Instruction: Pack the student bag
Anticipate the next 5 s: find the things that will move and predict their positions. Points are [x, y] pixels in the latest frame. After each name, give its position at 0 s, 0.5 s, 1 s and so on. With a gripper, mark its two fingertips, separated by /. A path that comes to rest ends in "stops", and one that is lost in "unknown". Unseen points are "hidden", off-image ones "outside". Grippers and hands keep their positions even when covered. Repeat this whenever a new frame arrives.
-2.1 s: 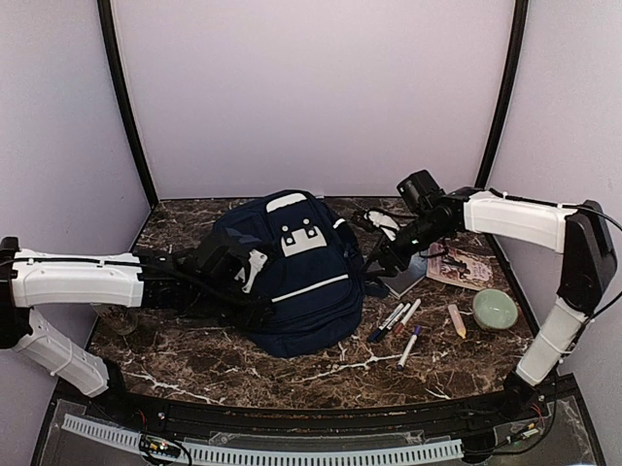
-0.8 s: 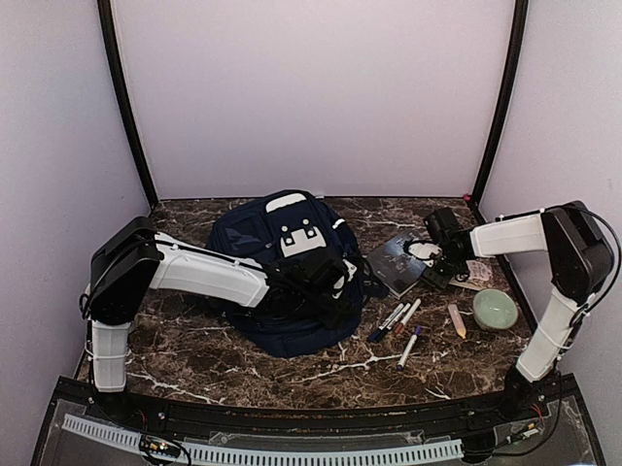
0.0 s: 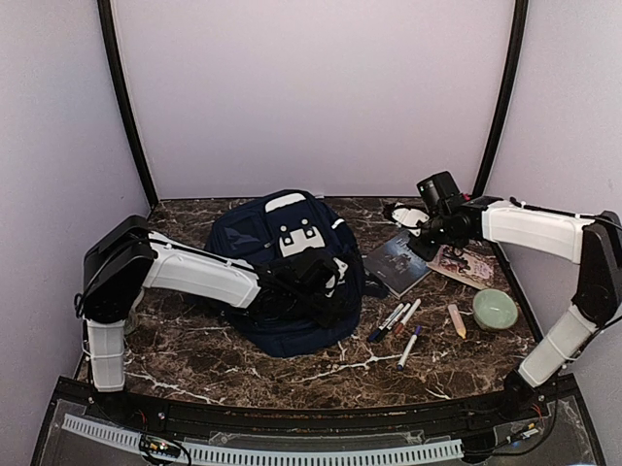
pink Taming of the Shrew book: [461, 267] [461, 267] [461, 267] [462, 266] [449, 251] [412, 217] [362, 238] [323, 304] [337, 346] stops
left gripper: [339, 319]/[342, 316] [331, 317]/[333, 313] [328, 317]/[330, 313] [326, 317]/[329, 313] [322, 306]/[326, 301] [314, 279]/[320, 269] [290, 275]/[292, 262] [292, 299]/[294, 269] [294, 291]/[295, 277] [296, 319]/[298, 308] [302, 345]/[308, 335]
right gripper: [418, 257]/[409, 249] [432, 282]/[424, 274] [441, 293]/[433, 285] [447, 289]/[443, 291] [440, 267]/[439, 272] [412, 224]/[411, 228] [364, 231]/[366, 236] [329, 300]/[330, 305] [353, 354]/[356, 360] [368, 343]/[374, 354] [370, 341]/[376, 352]

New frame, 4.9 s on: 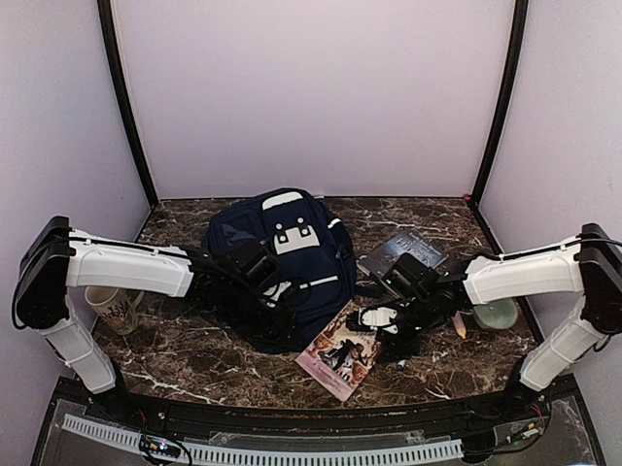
pink Taming of the Shrew book: [342, 349] [340, 341] [332, 303] [318, 219] [323, 185] [323, 181] [319, 184] [334, 187] [379, 206] [400, 221] [403, 223]
left gripper: [300, 347]/[306, 336] [308, 339]/[312, 332] [308, 306]/[310, 302] [296, 236]/[296, 232] [299, 209]/[298, 206] [297, 207]/[296, 204] [293, 210]/[292, 207] [294, 230]/[293, 225] [301, 284]/[306, 276] [324, 311]/[333, 304] [335, 315]/[343, 311]
right gripper: [370, 344]/[375, 354] [371, 334]/[377, 345] [377, 302]/[387, 301] [381, 234]/[393, 215] [351, 204]/[354, 200] [346, 199]/[349, 196] [339, 197]/[342, 194] [349, 196]/[352, 194] [393, 215]/[396, 213] [413, 231]/[416, 229] [415, 233]/[418, 231]

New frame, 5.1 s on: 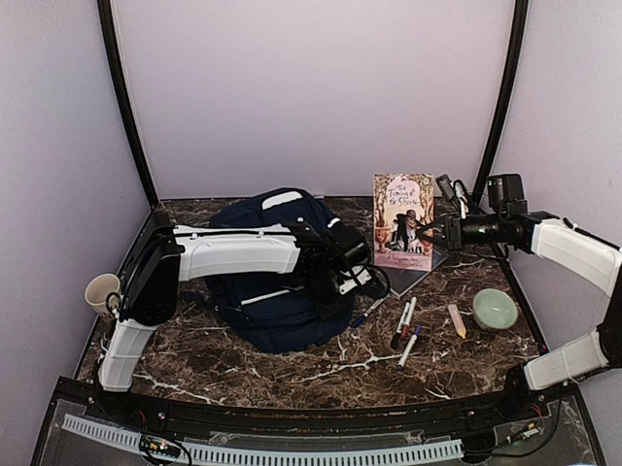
pink Taming of the Shrew book: [403, 222] [410, 191] [403, 218] [355, 274] [311, 296] [291, 287] [288, 281] [285, 280] [282, 281] [279, 282] [274, 273]
left gripper: [335, 317]/[342, 313] [332, 306]/[336, 303] [315, 241]/[319, 238] [308, 228]/[312, 225] [303, 224]/[307, 221] [298, 224]/[302, 221] [290, 229]/[294, 226] [287, 232]/[291, 229] [286, 234]/[290, 231] stops
right gripper: [416, 233]/[419, 231] [424, 201]/[427, 199] [416, 226]/[419, 224] [371, 277]/[374, 275] [327, 294]/[330, 291] [308, 284]/[310, 280] [313, 278]/[313, 273] [305, 283]/[303, 278] [290, 295]/[287, 290] [274, 307]/[271, 301] [270, 296]/[267, 290]

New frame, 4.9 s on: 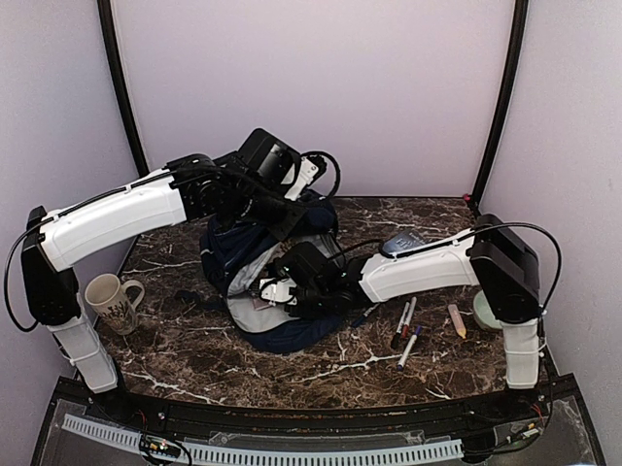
navy backpack: [276, 271] [275, 271] [274, 272] [272, 273] [268, 270] [269, 271] [269, 270] [261, 267] stops
left gripper: [285, 237]/[289, 234] [286, 240]/[290, 237] [284, 245]/[288, 242] [277, 249]/[281, 247] [271, 251]/[275, 248] [273, 256]/[277, 253] [268, 275]/[272, 272] [260, 294]/[266, 289] [302, 269]/[308, 262] [347, 250]/[351, 241] [370, 258]/[374, 245]
right gripper: [270, 297]/[267, 291] [271, 282]/[268, 276] [264, 289]/[262, 283] [245, 295]/[242, 289] [236, 293]/[233, 287] [260, 307]/[257, 300] [322, 307]/[317, 299] [400, 262]/[395, 255] [431, 256]/[428, 250] [437, 262]/[435, 257] [433, 261]/[430, 256]

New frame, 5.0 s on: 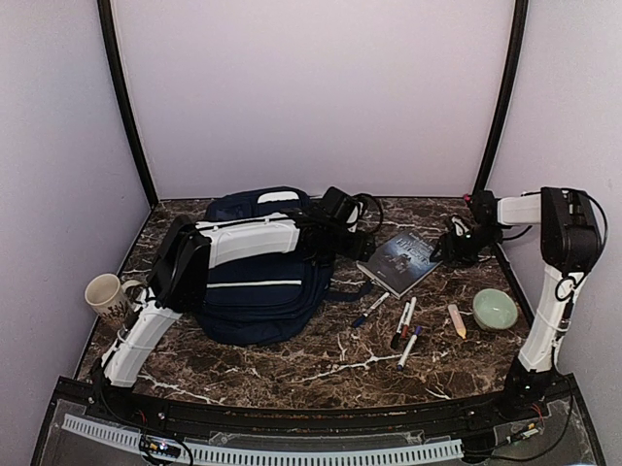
dark blue Wuthering Heights book: [400, 263] [394, 263] [386, 265] [381, 266] [373, 269] [364, 272] [353, 273] [350, 269] [349, 265] [335, 226] [319, 202]
left gripper: [370, 258]/[374, 245] [365, 254]/[366, 241] [368, 261]/[364, 248] [367, 263]/[362, 250] [361, 266]/[356, 254] [352, 269]/[347, 259] [343, 274]/[339, 264] [343, 270]/[338, 265] [342, 266]/[339, 262] [323, 237]/[321, 234] [304, 220]/[302, 217]
right gripper: [433, 261]/[431, 256] [415, 256]/[412, 252] [398, 259]/[395, 255] [392, 260]/[389, 256] [380, 263]/[377, 260] [369, 265]/[366, 262] [363, 268]/[360, 264] [364, 270]/[360, 265] [394, 239]/[391, 233] [406, 216]/[405, 210] [371, 216]/[371, 210]

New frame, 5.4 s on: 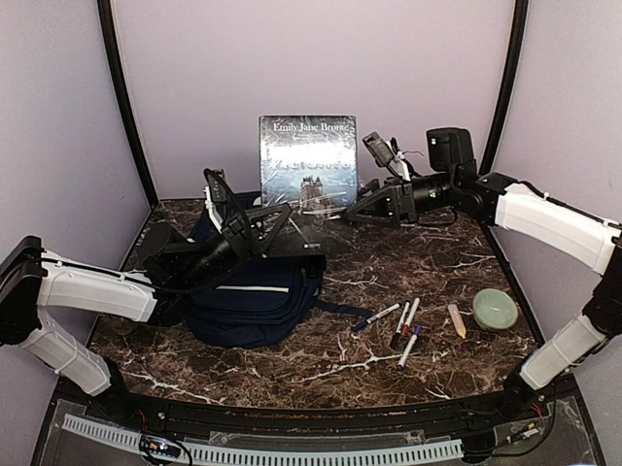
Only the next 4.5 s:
navy backpack: [250, 268] [250, 268] [250, 268] [250, 268] [250, 268] [250, 268] [252, 268] [257, 265] [263, 263] [263, 263]
dark blue Wuthering Heights book: [308, 185] [302, 183] [299, 182] [321, 198] [345, 234] [357, 254] [358, 250] stops
left gripper: [291, 208]/[289, 206] [285, 205]/[283, 203] [283, 204]/[281, 202] [271, 225]/[268, 219] [244, 275]/[248, 266] [227, 317]/[240, 307] [238, 324]/[250, 318] [258, 317]/[264, 315] [271, 312]/[276, 309] [275, 313]/[281, 310]
right gripper: [346, 216]/[347, 210] [333, 204]/[335, 201] [329, 199]/[331, 196] [349, 215]/[351, 212] [373, 250]/[375, 247] [386, 269]/[388, 266] stops

